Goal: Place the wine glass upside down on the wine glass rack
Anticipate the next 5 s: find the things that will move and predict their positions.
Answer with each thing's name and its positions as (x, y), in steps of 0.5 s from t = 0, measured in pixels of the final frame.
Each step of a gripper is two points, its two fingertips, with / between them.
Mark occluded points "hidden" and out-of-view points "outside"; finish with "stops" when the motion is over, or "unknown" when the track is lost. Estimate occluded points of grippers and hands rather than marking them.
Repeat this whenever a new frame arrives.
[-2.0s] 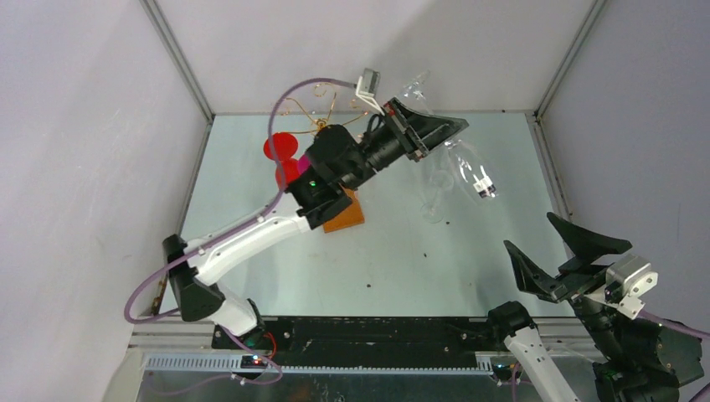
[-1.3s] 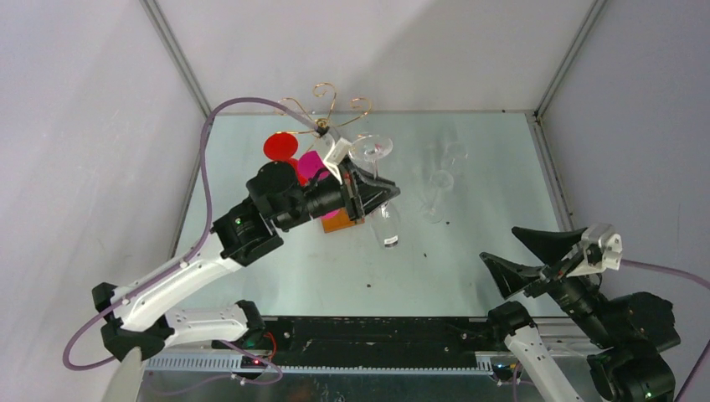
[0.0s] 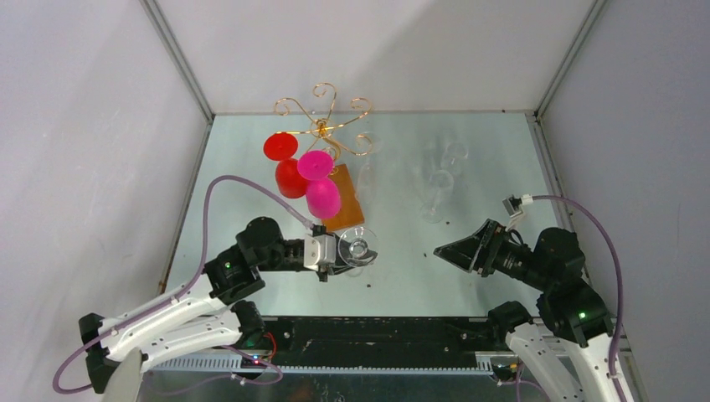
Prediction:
clear wine glass: (356, 250) (357, 256) (356, 258) (355, 259) (354, 259) (355, 259) (354, 261) (354, 265) (362, 265) (373, 263) (379, 258)
robot's left gripper: (373, 256)/(373, 260) (371, 260)/(371, 264) (367, 264)/(367, 268) (365, 266)/(366, 269) (365, 264)/(365, 268) (364, 265)/(364, 269) (363, 265)/(363, 269) (364, 267)/(364, 271) (359, 244)/(363, 286) (346, 237)/(362, 270) (321, 243)/(345, 260)
robot's right gripper: (435, 249)/(445, 251) (409, 258)/(415, 260) (380, 263)/(383, 262) (366, 265)/(368, 264) (366, 262)/(367, 262) (360, 261)/(361, 261) (363, 260)/(366, 260) (360, 263)/(360, 263) (371, 264)/(371, 264) (383, 260)/(383, 260) (389, 256)/(389, 256)

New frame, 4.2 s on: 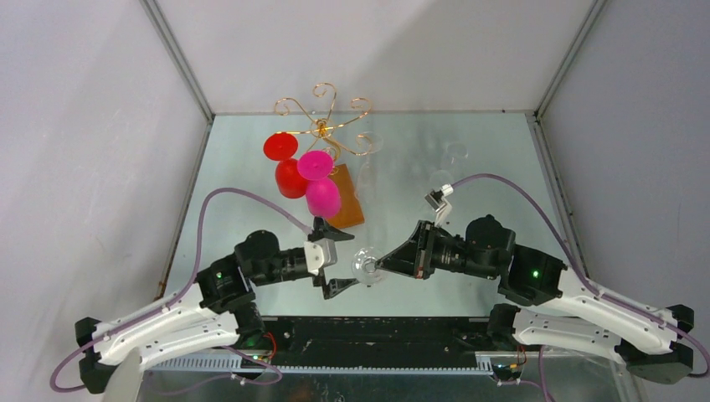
clear wine glass: (369, 265) (377, 260) (382, 257) (388, 254) (392, 248) (397, 239) (396, 226) (404, 201) (409, 174) (407, 154) (399, 137)
robot's left gripper: (354, 237)/(363, 277) (335, 237)/(356, 263) (316, 247)/(340, 256) (297, 247)/(320, 244) (265, 236)/(291, 225) (227, 229)/(258, 217) (221, 227)/(255, 217) (220, 229)/(253, 219) (218, 235)/(252, 225) stops
robot's right gripper: (377, 262)/(377, 262) (386, 257)/(386, 257) (390, 254)/(390, 254) (395, 251)/(395, 251) (399, 245)/(399, 245) (402, 234)/(402, 235) (400, 219)/(400, 219) (409, 192)/(409, 192) (416, 163)/(417, 163) (417, 137)/(417, 137) (407, 119)/(407, 119)

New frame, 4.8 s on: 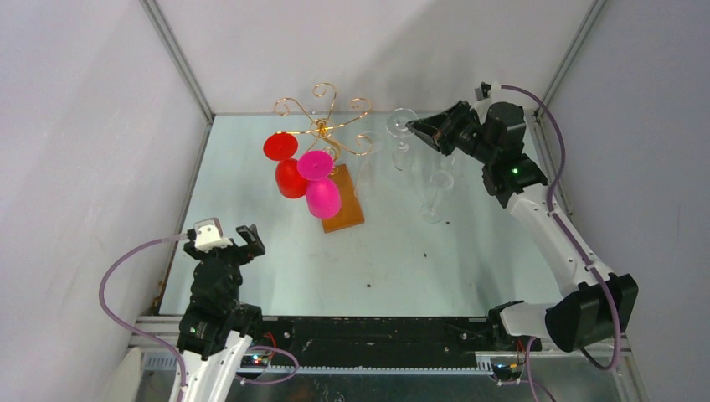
clear wine glass: (402, 141) (392, 128) (382, 115) (373, 104) (365, 102) (357, 103) (348, 114) (348, 124) (355, 123) (362, 121) (368, 120)
robot's right gripper: (410, 124)/(410, 124) (401, 105)/(401, 106) (386, 88)/(386, 88) (378, 83)/(378, 83) (373, 84)/(373, 84) (362, 81)/(362, 81) (351, 91)/(351, 91) (349, 105)/(349, 105) (356, 102)/(356, 102) (366, 101)/(366, 102) (372, 98)/(372, 98)

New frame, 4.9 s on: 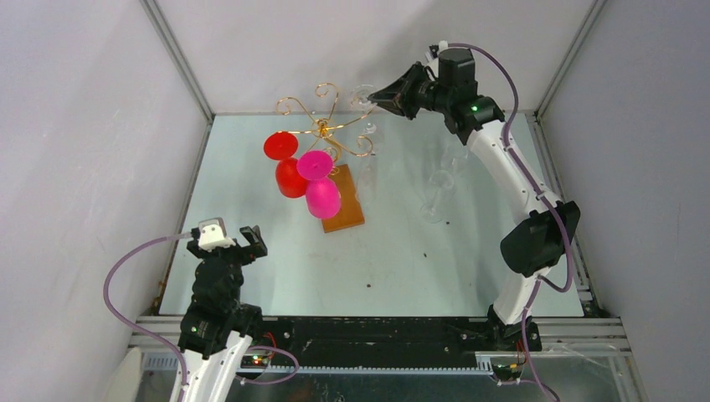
robot's left gripper: (222, 235)/(255, 226) (222, 234)/(255, 226) (222, 235)/(256, 226) (223, 235)/(256, 226) (223, 235)/(256, 226) (224, 235)/(257, 226) (225, 234)/(259, 227) (224, 233)/(258, 226) (228, 228)/(259, 221) (250, 243)/(278, 233) (260, 245)/(286, 240)
robot's right gripper: (372, 98)/(372, 98) (374, 94)/(375, 95) (374, 96)/(374, 97) (372, 97)/(372, 97) (372, 94)/(375, 99) (376, 92)/(381, 99) (400, 100)/(405, 108) (441, 167)/(450, 172) (446, 211)/(459, 216) (458, 215)/(476, 224) (455, 206)/(471, 216)

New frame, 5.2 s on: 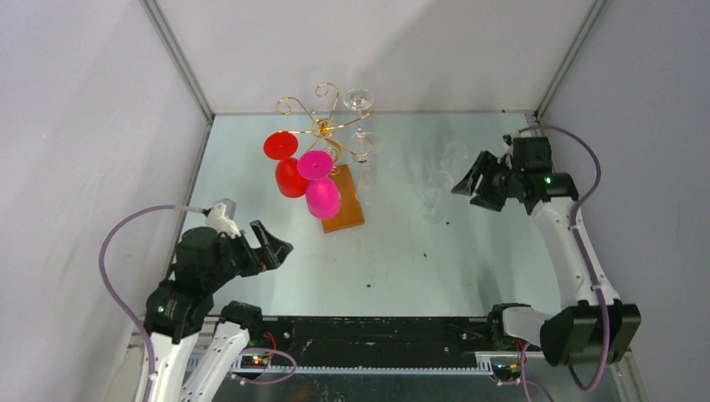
clear wine glass: (437, 195) (437, 195) (437, 195) (436, 194) (434, 194) (434, 195) (444, 189) (455, 178) (465, 168) (458, 170) (450, 167)
robot's left gripper: (263, 252)/(290, 245) (258, 268)/(288, 260) (258, 269)/(287, 261) (258, 268)/(287, 260) (258, 267)/(287, 259) (258, 267)/(286, 259) (258, 268)/(287, 260) (254, 257)/(283, 250) (251, 238)/(278, 235) (277, 225)/(293, 229) (291, 206)/(296, 210)
robot's right gripper: (454, 190)/(470, 200) (448, 166)/(467, 169) (450, 176)/(460, 177) (447, 182)/(453, 183) (450, 186)/(454, 186) (452, 190)/(455, 190) (463, 182)/(465, 182) (484, 186)/(486, 186) (499, 176)/(501, 176) (488, 173)/(491, 172) (477, 171)/(479, 169)

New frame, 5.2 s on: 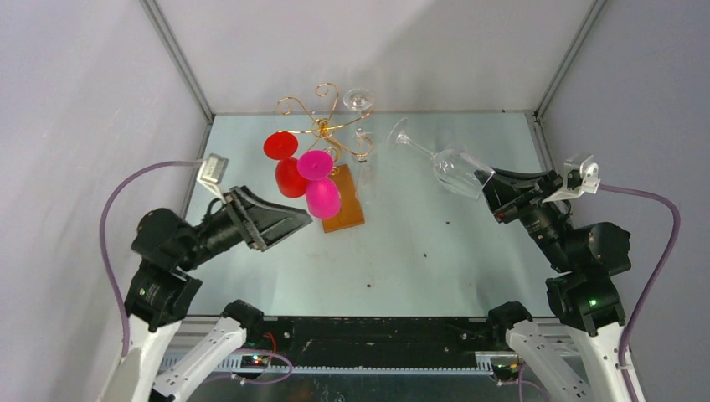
clear wine glass: (448, 164) (412, 151) (391, 141) (385, 147) (368, 162) (363, 167) (354, 177) (355, 176) stops
robot's left gripper: (308, 211)/(312, 214) (345, 208)/(355, 207) (346, 182)/(350, 178) (355, 152)/(352, 147) (361, 143)/(358, 140) (361, 138)/(356, 135) (357, 139)/(352, 138) (355, 141)/(345, 138) (356, 144)/(347, 142) (355, 145)/(354, 144) (347, 144)/(346, 143)
robot's right gripper: (476, 165)/(478, 164) (443, 154)/(446, 152) (424, 151)/(428, 150) (418, 163)/(421, 162) (401, 174)/(405, 173) (397, 179)/(400, 178) (392, 185)/(395, 183) (392, 183)/(395, 182) (396, 180)/(399, 178) (396, 183)/(399, 182) (380, 193)/(419, 178)

